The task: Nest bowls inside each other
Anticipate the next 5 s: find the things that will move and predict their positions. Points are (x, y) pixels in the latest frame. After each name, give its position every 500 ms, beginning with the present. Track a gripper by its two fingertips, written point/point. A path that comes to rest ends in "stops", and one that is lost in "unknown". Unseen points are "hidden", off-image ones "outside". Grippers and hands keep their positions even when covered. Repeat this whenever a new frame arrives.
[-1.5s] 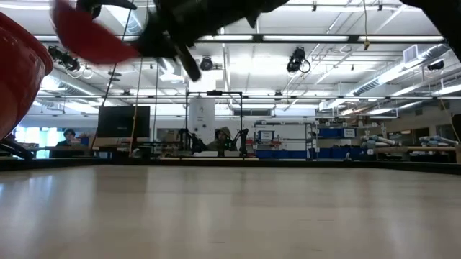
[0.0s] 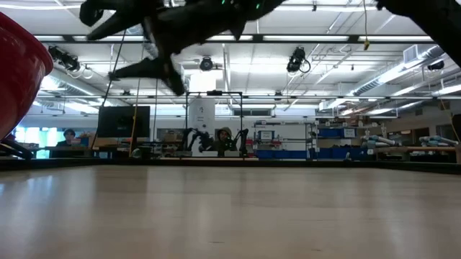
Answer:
robot's left gripper: (139, 13)/(143, 1) (168, 12)/outside (164, 51)/(167, 42) (147, 36)/(149, 29) (139, 52)/(139, 51) (129, 49)/(129, 49) (126, 53)/(126, 53) (117, 54)/(117, 54) (119, 59)/(119, 59) stops
robot's right gripper: (85, 24)/(105, 64) outside outside/(300, 1) outside outside (380, 9)/(380, 9) (384, 17)/(384, 17) (384, 50)/(384, 50) stops

